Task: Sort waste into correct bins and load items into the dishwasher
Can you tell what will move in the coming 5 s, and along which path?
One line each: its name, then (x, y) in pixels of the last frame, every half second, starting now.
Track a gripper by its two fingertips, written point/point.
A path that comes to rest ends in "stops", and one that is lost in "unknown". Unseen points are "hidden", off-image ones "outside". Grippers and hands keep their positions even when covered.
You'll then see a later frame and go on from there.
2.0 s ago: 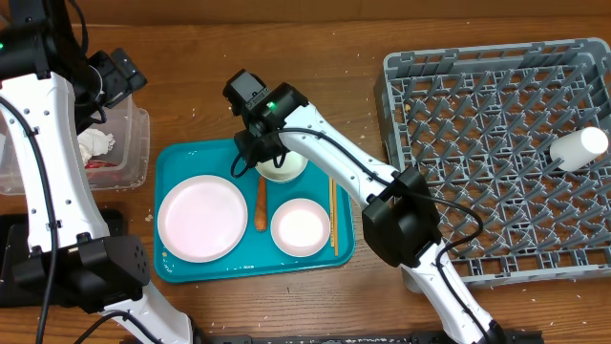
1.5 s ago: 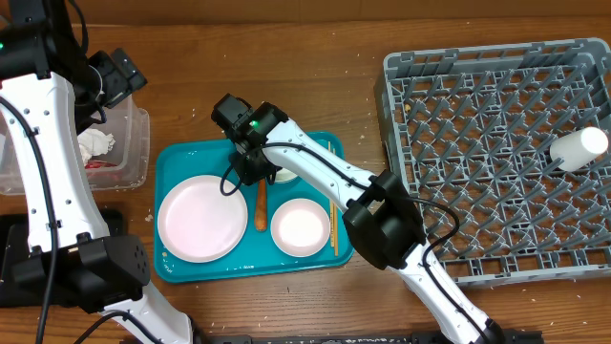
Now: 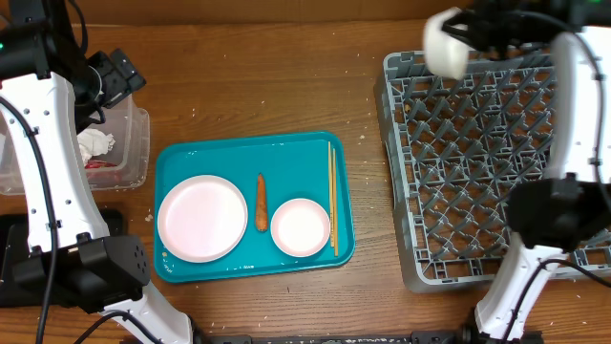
white bowl: (446, 43) (470, 68) (463, 76) (462, 81) (475, 95) (485, 115) stops
robot's right gripper: (444, 29)/(444, 30) (478, 52)/(478, 52) (473, 56)/(473, 56) (476, 62)/(476, 62) (508, 59)/(508, 64) (546, 55)/(551, 64) (497, 77)/(503, 81) (490, 99)/(490, 99) (487, 100)/(487, 100) (484, 101)/(484, 101) (456, 62)/(460, 65)

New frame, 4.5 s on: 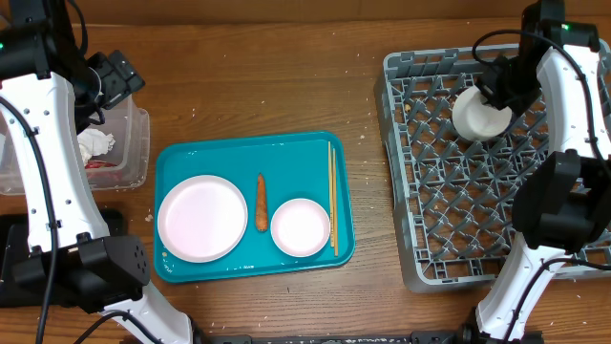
pink bowl: (300, 227) (300, 227) (300, 227) (300, 227) (300, 227) (300, 227) (300, 227) (318, 212) (362, 172) (407, 132) (474, 130)
robot's left gripper: (90, 122)/(135, 88) (90, 121)/(135, 88) (91, 122)/(133, 84) (94, 129)/(135, 91) (94, 131)/(135, 93) (96, 135)/(136, 95) (97, 141)/(137, 102) stops
robot's right gripper: (484, 101)/(484, 101) (456, 62)/(460, 65) (303, 132)/(327, 126) (270, 166)/(312, 149) (288, 191)/(318, 181) (256, 211)/(286, 196) (265, 212)/(291, 210) (273, 219)/(290, 220) (284, 213)/(284, 213) (295, 159)/(295, 159) (511, 91)/(511, 91)

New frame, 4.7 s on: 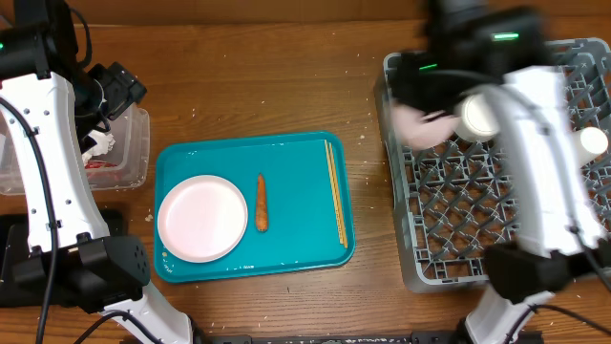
pink bowl: (425, 117) (507, 139) (535, 167) (547, 176) (551, 195) (552, 201) stops
robot's right gripper: (409, 98)/(409, 98) (526, 115)/(526, 115) (551, 159)/(551, 159) (566, 173)/(566, 175) (609, 182)/outside (462, 127)/(498, 147) (321, 169)/(360, 167) (306, 193)/(331, 188) (305, 184)/(330, 179) (307, 184)/(331, 178) (310, 188)/(335, 181)

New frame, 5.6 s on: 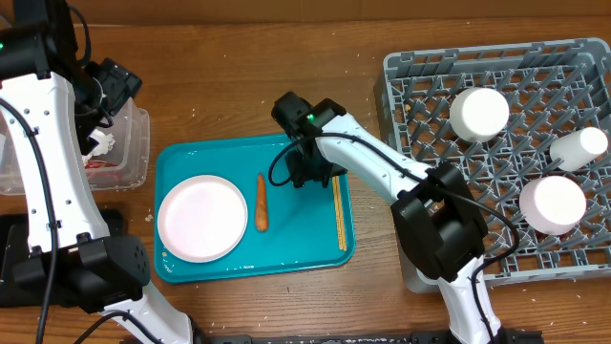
wooden chopstick: (336, 197) (333, 197) (329, 198) (375, 153) (421, 109) hidden hidden hidden hidden hidden hidden
wooden chopstick: (340, 199) (340, 199) (340, 200) (340, 198) (340, 196) (340, 196) (340, 196) (339, 196) (336, 197) (328, 199) (374, 140)
robot's right gripper: (303, 180)/(330, 172) (311, 186)/(337, 178) (321, 184)/(330, 181) (320, 166)/(320, 166) (417, 95)/(417, 95) (404, 110)/(423, 110) (341, 127)/(365, 128) (315, 175)/(341, 173) (319, 188)/(342, 187) (329, 194)/(330, 194) (358, 112)/(359, 112)

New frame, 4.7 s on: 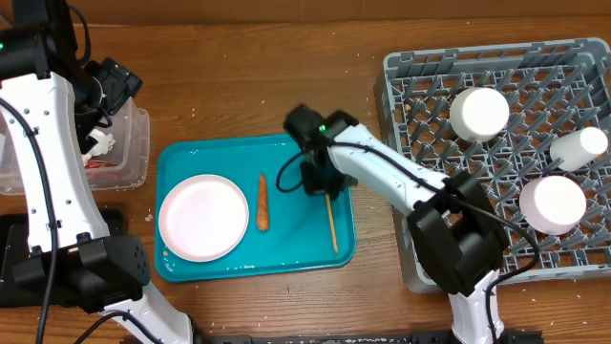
wooden chopstick: (327, 199) (405, 101) hidden hidden hidden hidden hidden hidden hidden hidden hidden
orange carrot: (263, 203) (263, 203) (263, 203) (263, 203) (263, 203) (263, 203) (263, 203) (263, 203) (265, 203) (269, 194) (142, 197)
robot's left gripper: (98, 140)/(133, 96) (98, 141)/(133, 97) (98, 140)/(133, 96) (98, 139)/(132, 96) (129, 132)/(169, 94) (192, 140)/(241, 123) (250, 193)/(294, 191) (253, 202)/(294, 202) (259, 208)/(288, 206) (267, 201)/(275, 200) (149, 159)/(157, 153)
robot's right gripper: (326, 187)/(327, 187) (410, 91)/(410, 91) (403, 113)/(422, 112) (338, 99)/(371, 108) (307, 112)/(346, 118) (327, 98)/(370, 108) (390, 71)/(425, 97) stops

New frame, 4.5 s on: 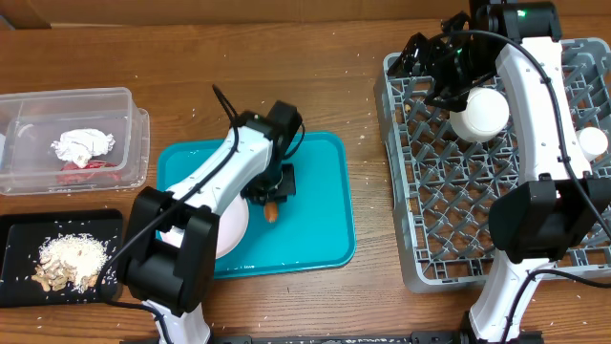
orange carrot: (269, 194) (142, 197) (45, 208) (65, 245) (72, 251) (78, 255) stops
pink plate: (203, 218) (203, 218) (203, 218) (203, 218) (203, 218) (203, 218) (203, 218) (204, 219) (208, 223) (223, 186) (356, 94)
robot's left gripper: (267, 201)/(275, 200) (149, 159)/(157, 153) (39, 223)/(43, 214) (74, 256)/(77, 245) (73, 264)/(81, 243) (21, 207)/(43, 156) (24, 213)/(47, 163) (27, 218)/(51, 167) stops
robot's right gripper: (389, 74)/(425, 100) (389, 74)/(425, 100) (389, 73)/(425, 99) (388, 73)/(424, 100) (382, 79)/(417, 105) (288, 124)/(332, 126) (241, 190)/(274, 179) (236, 198)/(254, 191) (246, 208)/(254, 205) (254, 192)/(254, 192) (423, 78)/(423, 78)

